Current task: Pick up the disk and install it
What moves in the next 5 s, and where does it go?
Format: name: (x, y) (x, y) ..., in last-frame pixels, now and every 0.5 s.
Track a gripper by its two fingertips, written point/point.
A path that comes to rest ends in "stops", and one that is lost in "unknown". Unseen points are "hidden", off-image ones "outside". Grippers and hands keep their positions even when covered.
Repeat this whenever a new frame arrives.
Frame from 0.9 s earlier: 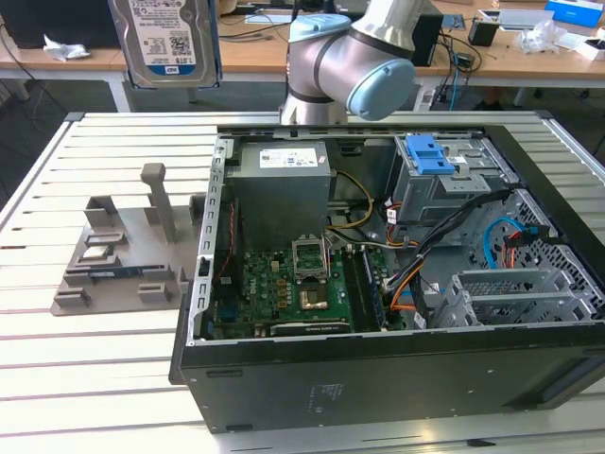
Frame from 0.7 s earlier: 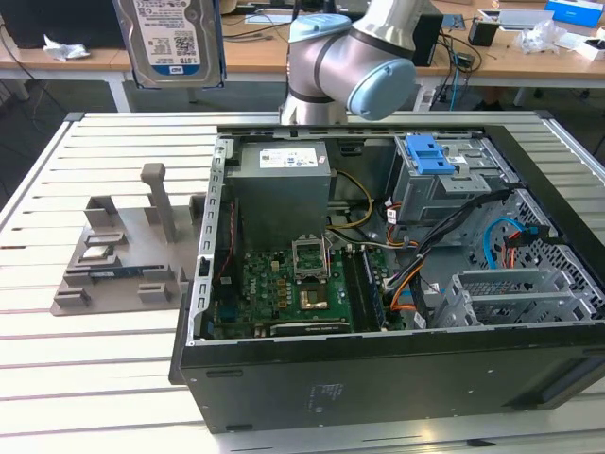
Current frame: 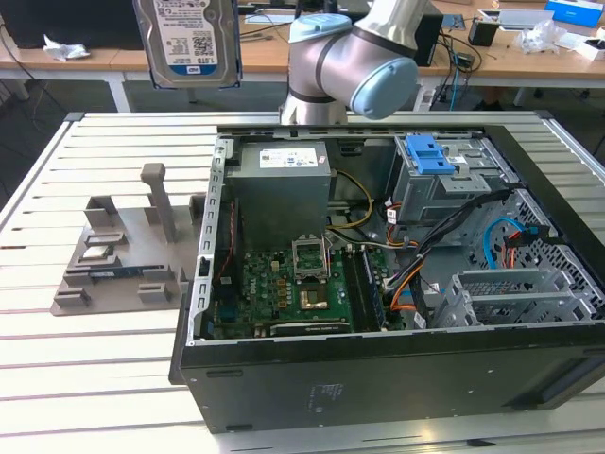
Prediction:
hard disk drive in blue caddy: (186, 29) (203, 29) (220, 29) (238, 29) (256, 29) (269, 29) (278, 30) (282, 32) (285, 33) (289, 35) (293, 36)

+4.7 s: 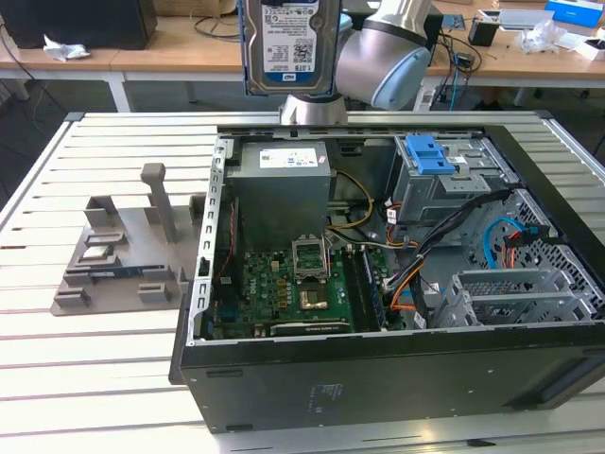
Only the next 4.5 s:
hard disk drive in blue caddy: (290, 35) (295, 37) (299, 38) (303, 39) (307, 40) (312, 42) (319, 43) (323, 44) (329, 46) (333, 47)
robot gripper: (272, 5)/(273, 2) (277, 6)/(278, 3) (281, 7)/(282, 4) (286, 8)/(287, 5) (290, 9)/(291, 6) (295, 10)/(295, 8) (302, 12)/(302, 9) (307, 13)/(307, 10) (314, 14)/(313, 12) (318, 15)/(317, 12)

